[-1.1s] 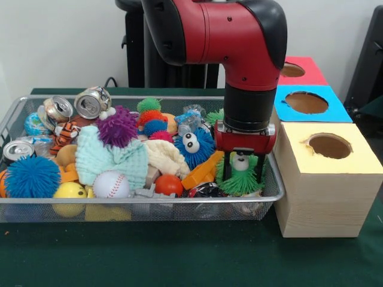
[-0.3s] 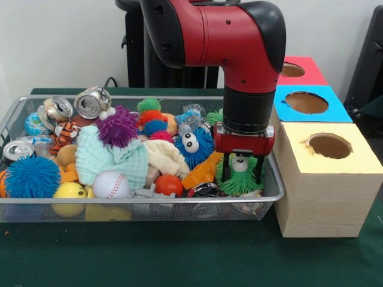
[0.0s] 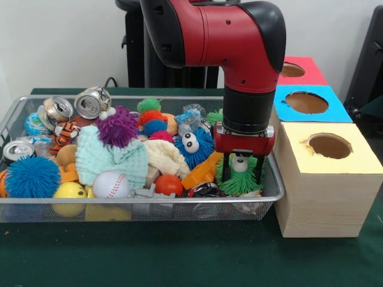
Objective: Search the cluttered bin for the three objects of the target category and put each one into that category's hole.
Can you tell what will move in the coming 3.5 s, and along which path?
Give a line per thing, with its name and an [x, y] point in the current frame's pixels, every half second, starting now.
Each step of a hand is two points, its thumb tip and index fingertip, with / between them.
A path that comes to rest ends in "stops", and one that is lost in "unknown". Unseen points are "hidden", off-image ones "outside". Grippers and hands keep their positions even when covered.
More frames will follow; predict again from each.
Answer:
white handwritten paper sign: hidden [17, 279] [111, 164] [172, 168] [213, 173] [199, 170] [192, 151] [202, 151]
colorful polka-dot wrapper: hidden hidden hidden hidden [87, 283] [75, 278] [39, 138] [44, 80]
hand on the right: outside outside [148, 239]/[180, 263] [223, 251]/[243, 272] [269, 261]/[282, 280] [244, 257]/[262, 276] [223, 228]/[244, 246] [225, 223]/[243, 239]

